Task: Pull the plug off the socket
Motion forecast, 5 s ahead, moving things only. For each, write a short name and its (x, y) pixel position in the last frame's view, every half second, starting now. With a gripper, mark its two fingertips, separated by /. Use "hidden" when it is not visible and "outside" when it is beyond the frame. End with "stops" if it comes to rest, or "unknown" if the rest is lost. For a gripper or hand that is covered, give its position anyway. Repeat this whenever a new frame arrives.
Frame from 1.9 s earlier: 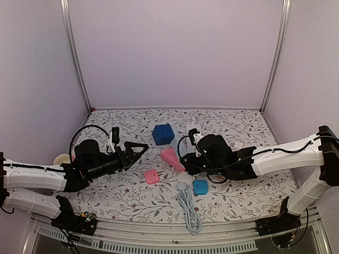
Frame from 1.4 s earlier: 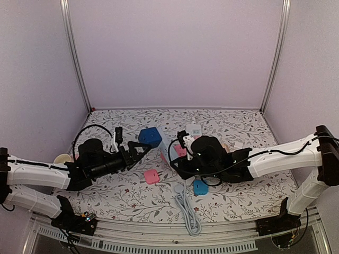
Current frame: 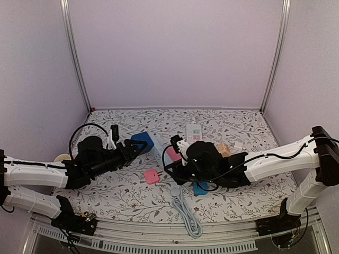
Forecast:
pale blue power strip: (163, 156) (164, 156) (164, 156) (163, 155) (163, 154) (164, 154) (165, 155) (166, 156) (166, 155) (174, 154) (191, 149)
robot's right gripper: (167, 166)/(172, 164) (169, 166)/(174, 164) (168, 166)/(174, 164) (167, 166)/(173, 164) (170, 166)/(176, 164) (169, 166)/(174, 164) (171, 166)/(177, 164) (171, 166)/(177, 163) (172, 165)/(177, 163) (173, 166)/(179, 163) (192, 156)/(198, 154)

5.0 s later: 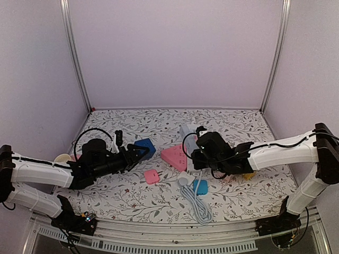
dark blue cube plug: (145, 149) (141, 154) (137, 160) (137, 163) (138, 164) (138, 164) (140, 165) (140, 165) (138, 167) (133, 170) (129, 171)
pale blue power strip: (191, 149) (188, 151) (170, 158) (165, 164) (163, 166) (164, 166) stops
robot's left gripper: (143, 156)/(148, 150) (139, 161)/(145, 154) (133, 166)/(141, 159) (133, 170)/(141, 164) (133, 170)/(141, 163) (133, 170)/(142, 163) (132, 170)/(143, 160) (131, 167)/(143, 157) (131, 167)/(142, 156) (121, 161)/(135, 152) (101, 149)/(119, 142)
robot's right gripper: (192, 156)/(198, 154) (189, 159)/(196, 157) (174, 168)/(180, 165) (171, 175)/(176, 172) (168, 175)/(174, 173) (169, 176)/(175, 173) (169, 176)/(175, 173) (169, 176)/(176, 173) (165, 172)/(180, 166) (180, 161)/(200, 155) (232, 140)/(251, 143)

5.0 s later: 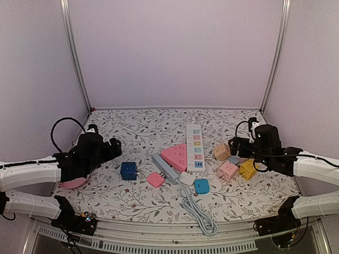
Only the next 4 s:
robot's left gripper: (102, 150)/(120, 143) (83, 143)/(101, 134) (74, 143)/(92, 135) (67, 139)/(85, 131) (72, 137)/(91, 133) (74, 130)/(94, 130) (74, 134)/(93, 133) (74, 132)/(93, 131) (74, 131)/(93, 130)
robot's right gripper: (229, 142)/(248, 144) (265, 133)/(281, 142) (271, 138)/(287, 147) (270, 131)/(286, 137) (260, 130)/(277, 132) stops

